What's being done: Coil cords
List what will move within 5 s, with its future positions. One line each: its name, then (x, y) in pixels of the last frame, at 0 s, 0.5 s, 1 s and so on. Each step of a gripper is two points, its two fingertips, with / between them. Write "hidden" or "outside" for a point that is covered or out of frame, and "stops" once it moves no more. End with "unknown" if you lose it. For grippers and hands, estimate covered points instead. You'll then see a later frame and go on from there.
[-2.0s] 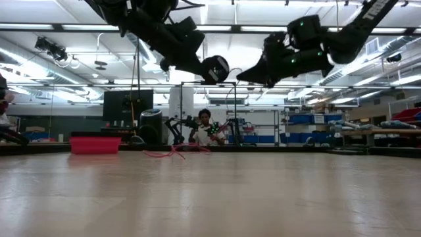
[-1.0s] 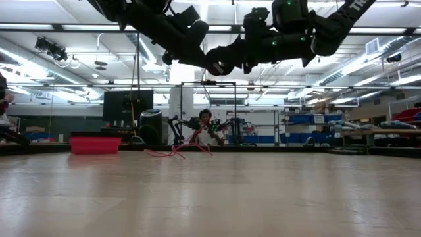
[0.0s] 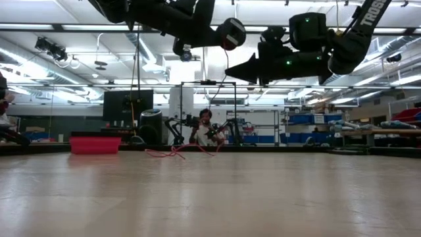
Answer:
black cord spool: (231, 34) (232, 30) (232, 31) (232, 32) (225, 47) (218, 62) (221, 64) (232, 58) (242, 52) (246, 43) (250, 34)
red cord: (204, 124) (210, 121) (210, 121) (209, 121) (211, 124) (212, 128) (213, 128) (215, 126) (217, 124) (219, 121) (221, 119)
robot's left gripper: (223, 42)/(223, 42) (224, 39)/(224, 39) (224, 40)/(224, 40) (224, 40)/(224, 40) (224, 41)/(224, 41) (214, 67)/(214, 67) (204, 70)/(204, 70) (223, 67)/(223, 67) (234, 57)/(234, 57) (240, 43)/(240, 43) (242, 41)/(242, 41)
robot's right gripper: (226, 72)/(226, 73) (222, 93)/(222, 94) (220, 86)/(221, 88) (216, 76)/(216, 78) (218, 88)/(218, 88) (236, 81)/(236, 81) (229, 53)/(229, 53) (225, 40)/(225, 41) (228, 56)/(229, 57) (236, 75)/(237, 75) (243, 81)/(243, 82)

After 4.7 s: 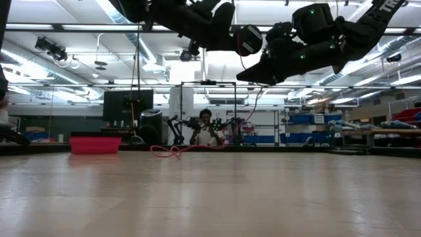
black cord spool: (247, 40) (252, 30) (254, 28) (254, 31) (253, 34) (253, 37) (246, 53) (236, 72) (237, 67) (242, 56) (242, 47)
red cord: (220, 120) (223, 119) (224, 119) (224, 119) (224, 120) (225, 122) (226, 124) (220, 124) (218, 119) (228, 115) (234, 111)
robot's left gripper: (239, 47)/(239, 47) (246, 34)/(246, 34) (245, 37)/(245, 37) (245, 37)/(245, 37) (245, 40)/(245, 40) (244, 42)/(244, 42) (242, 53)/(242, 53) (222, 79)/(222, 79) (228, 72)/(228, 72) (234, 64)/(235, 64) (236, 55)/(236, 55)
robot's right gripper: (238, 78)/(238, 78) (251, 88)/(251, 89) (256, 91)/(255, 92) (256, 93)/(256, 95) (257, 95)/(256, 96) (258, 98)/(258, 99) (260, 106)/(260, 106) (257, 71)/(257, 71) (226, 58)/(226, 59) (226, 70)/(226, 71) (227, 72)/(227, 74)

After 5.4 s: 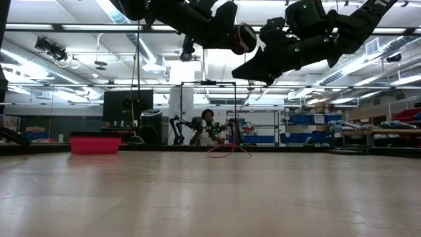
black cord spool: (243, 39) (246, 28) (232, 32) (223, 36) (217, 38) (218, 27) (220, 18) (221, 15) (223, 25) (223, 30) (221, 33)
red cord: (239, 109) (249, 98) (247, 104) (239, 107) (237, 108) (240, 106) (244, 101) (248, 97) stops
robot's left gripper: (234, 47)/(234, 47) (239, 31)/(239, 31) (226, 39)/(226, 39) (216, 44)/(216, 44) (211, 48)/(211, 48) (214, 36)/(214, 36) (212, 24)/(212, 24) (214, 22)/(214, 22) (216, 36)/(216, 36) (215, 42)/(215, 42) (213, 45)/(213, 45)
robot's right gripper: (234, 74)/(234, 76) (246, 70)/(246, 72) (237, 83)/(236, 85) (218, 83)/(218, 84) (219, 94)/(219, 94) (225, 104)/(225, 104) (234, 106)/(235, 107) (265, 84)/(264, 90) (244, 33)/(240, 41) (234, 33)/(231, 39) (227, 35)/(226, 36)

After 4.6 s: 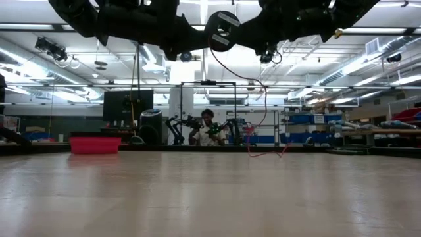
black cord spool: (223, 31) (221, 34) (221, 37) (222, 40) (223, 44) (223, 47) (223, 49) (223, 52) (221, 58) (219, 64) (218, 66)
red cord: (251, 97) (248, 97) (248, 97) (249, 99) (251, 100) (252, 101) (253, 102) (253, 104) (253, 106) (253, 109) (253, 111)
robot's left gripper: (215, 42)/(215, 42) (213, 46)/(213, 46) (203, 38)/(206, 34) (201, 38)/(205, 33) (205, 33)/(206, 27) (205, 36)/(207, 30) (214, 45)/(216, 41) (221, 46)/(222, 45) (219, 52)/(220, 52) (217, 56)/(217, 56) (215, 58)/(216, 58)
robot's right gripper: (233, 31)/(230, 38) (226, 36)/(226, 37) (231, 40)/(231, 40) (233, 40)/(233, 40) (233, 46)/(233, 46) (235, 57)/(235, 57) (236, 58)/(236, 58) (233, 51)/(233, 51) (249, 44)/(248, 47) (253, 80)/(251, 83) (261, 99)/(259, 101)

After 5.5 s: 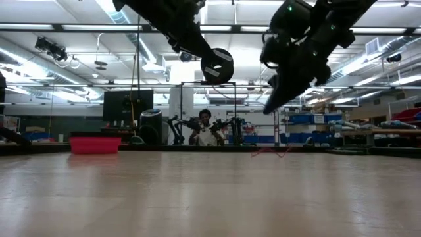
black cord spool: (217, 67) (212, 72) (212, 72) (221, 55) (228, 36) (236, 28) (240, 26) (243, 21) (244, 18) (241, 23) (226, 51)
red cord: (260, 117) (260, 118) (245, 101) (222, 98) (223, 97) (222, 86) (221, 76) (231, 74) (234, 74) (234, 77) (239, 92)
robot's left gripper: (215, 59)/(215, 59) (211, 64)/(211, 64) (209, 65)/(208, 65) (217, 46)/(217, 45) (225, 26)/(224, 25) (231, 22)/(231, 22) (237, 15)/(236, 15) (238, 11)/(238, 11) (239, 9)/(239, 9) (238, 10)/(238, 10) (222, 48)/(222, 48)
robot's right gripper: (266, 111)/(266, 111) (274, 114)/(274, 114) (243, 56)/(243, 56) (229, 43)/(229, 43) (215, 45)/(215, 45) (233, 67)/(231, 68) (246, 80)/(245, 81) (249, 73)/(248, 75) (232, 71)/(231, 75) (229, 73)/(229, 74) (243, 92)/(243, 92)

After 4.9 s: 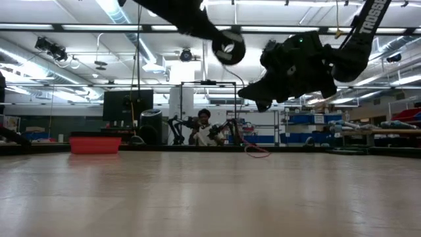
black cord spool: (228, 47) (218, 68) (226, 50) (231, 30) (237, 33) (241, 26) (241, 23) (240, 24) (235, 31) (228, 47) (222, 63)
red cord: (240, 92) (236, 89) (239, 71) (227, 62) (233, 64) (243, 61) (241, 62) (242, 64) (243, 67) (244, 70) (241, 72)
robot's left gripper: (226, 38)/(227, 38) (215, 61)/(215, 60) (220, 44)/(220, 43) (224, 23)/(224, 22) (231, 24)/(230, 23) (235, 19)/(235, 20) (235, 19)/(235, 19) (236, 18)/(236, 18) (234, 18)/(234, 17) (220, 45)/(220, 45) (221, 48)/(221, 47)
robot's right gripper: (240, 94)/(240, 94) (248, 76)/(248, 76) (241, 38)/(241, 38) (218, 35)/(218, 36) (222, 47)/(221, 48) (233, 66)/(231, 69) (239, 79)/(237, 80) (240, 84)/(239, 85) (241, 89)/(241, 89) (251, 88)/(251, 88) (252, 64)/(252, 64)

